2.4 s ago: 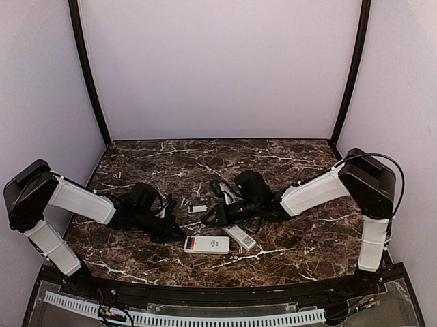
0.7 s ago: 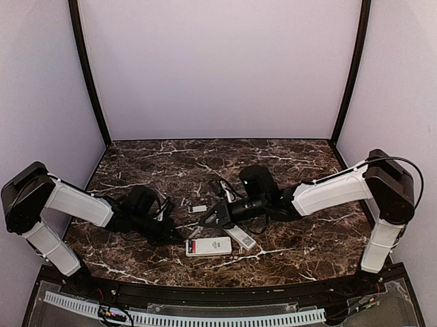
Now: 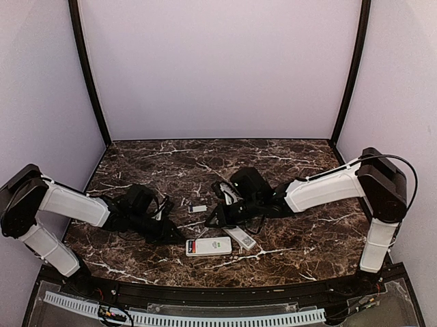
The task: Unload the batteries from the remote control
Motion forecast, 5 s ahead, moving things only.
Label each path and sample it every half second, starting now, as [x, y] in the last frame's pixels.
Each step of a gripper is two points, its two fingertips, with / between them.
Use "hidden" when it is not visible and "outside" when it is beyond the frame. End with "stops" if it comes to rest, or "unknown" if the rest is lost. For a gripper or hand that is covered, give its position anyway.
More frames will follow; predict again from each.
clear-handled screwdriver: [205, 231] [201, 232] [195, 235] [198, 233] [202, 231] [200, 233] [197, 237] [196, 241] [200, 240] [203, 231] [203, 233]
robot's right gripper: [206, 225]/[208, 225] [202, 226]/[204, 226] [196, 227]/[197, 228] [200, 231]/[201, 232] [207, 224]/[209, 224] [202, 226]/[204, 226] [196, 230]/[198, 230] [196, 236]/[198, 236] [199, 238]/[201, 238] [203, 227]/[206, 227] [201, 229]/[203, 229]

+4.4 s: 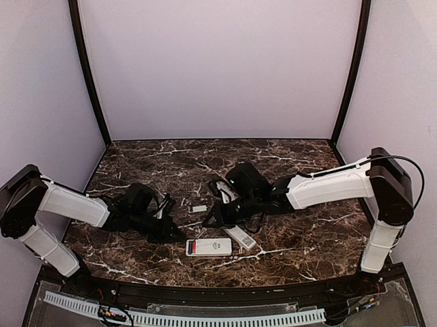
white remote control with green label: [209, 247] [209, 247] [209, 247] [208, 248] [208, 249] [207, 253] [203, 262] stops
clear-handled screwdriver: [203, 230] [203, 233] [202, 233] [204, 227] [210, 218] [226, 234] [225, 246] [234, 232] [240, 224] stops
red-orange battery: [194, 247] [194, 247] [193, 247] [193, 247] [193, 247] [195, 248] [203, 249] hidden hidden hidden [214, 250]
purple battery: [190, 247] [190, 247] [190, 247] [190, 247] [189, 247] [193, 246] [203, 245] hidden hidden hidden [216, 248]
robot's left gripper: [184, 238]/[185, 238] [184, 244]/[185, 244] [185, 245]/[186, 244] [185, 243]/[185, 243] [177, 240]/[188, 237] [180, 253]/[192, 250] [181, 258]/[193, 254] [198, 257]/[217, 258] [187, 259]/[211, 265] [187, 260]/[214, 268] [195, 261]/[211, 266]
robot's right gripper: [204, 225]/[206, 225] [202, 229]/[204, 229] [200, 228]/[203, 228] [198, 223]/[200, 224] [216, 211]/[218, 211] [227, 226]/[229, 226] [222, 248]/[224, 247] [238, 220]/[241, 219] [243, 217]/[245, 216] stops

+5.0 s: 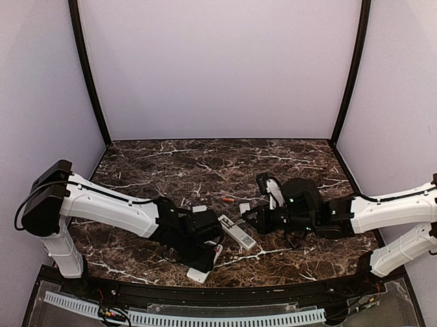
white remote control with green label: [205, 263] [204, 251] [206, 249] stops
clear-handled screwdriver: [240, 222] [238, 227] [234, 231] [232, 233] [231, 234] [230, 234] [226, 226] [231, 231] [233, 235] [233, 234] [236, 230]
red-orange battery: [214, 250] [215, 241] [220, 241] [219, 241] [219, 240] [218, 239] [220, 240] [221, 241] [221, 242] [226, 256] [237, 284]
purple battery: [216, 248] [218, 239] [223, 240] [222, 239] [221, 238] [221, 237] hidden hidden hidden hidden hidden
robot's left gripper: [195, 261]/[211, 266] [196, 248]/[206, 257] [199, 245]/[206, 255] [200, 245]/[206, 255] [200, 245]/[206, 255] [198, 243]/[205, 253] [200, 244]/[206, 254] stops
robot's right gripper: [244, 215]/[246, 214] [239, 222]/[242, 221] [236, 225]/[239, 224] [235, 228]/[237, 227] [236, 231]/[239, 230] [232, 228]/[234, 227] [227, 218]/[229, 218] [234, 221]/[236, 221] [236, 230]/[238, 229] stops

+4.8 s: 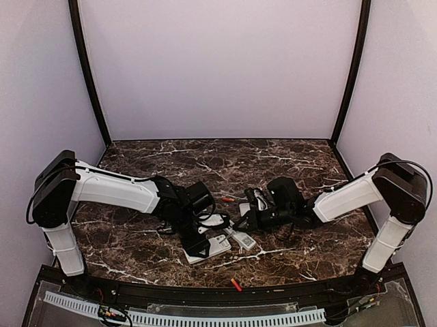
clear-handled screwdriver: [231, 234] [245, 220] [259, 212] [267, 216] [259, 214] [244, 205] [236, 201] [234, 201] [222, 198] [186, 197] [170, 208]
robot's left gripper: [200, 244]/[207, 257] [200, 240]/[210, 258] [190, 191]/[211, 202] [152, 174]/[173, 168] [139, 174]/[160, 165] [157, 166]/[172, 164] [221, 192]/[229, 203] [228, 206]/[230, 210] [225, 208]/[226, 209] [181, 206]/[183, 206] [164, 211]/[173, 209]
robot's right gripper: [234, 228]/[235, 229] [239, 220]/[240, 220] [271, 205]/[273, 205] [269, 212]/[271, 213] [266, 213]/[277, 216] [263, 197]/[276, 200] [235, 192]/[244, 194] [233, 195]/[242, 197] [236, 193]/[246, 195] [261, 179]/[273, 184] [271, 184]/[286, 189]

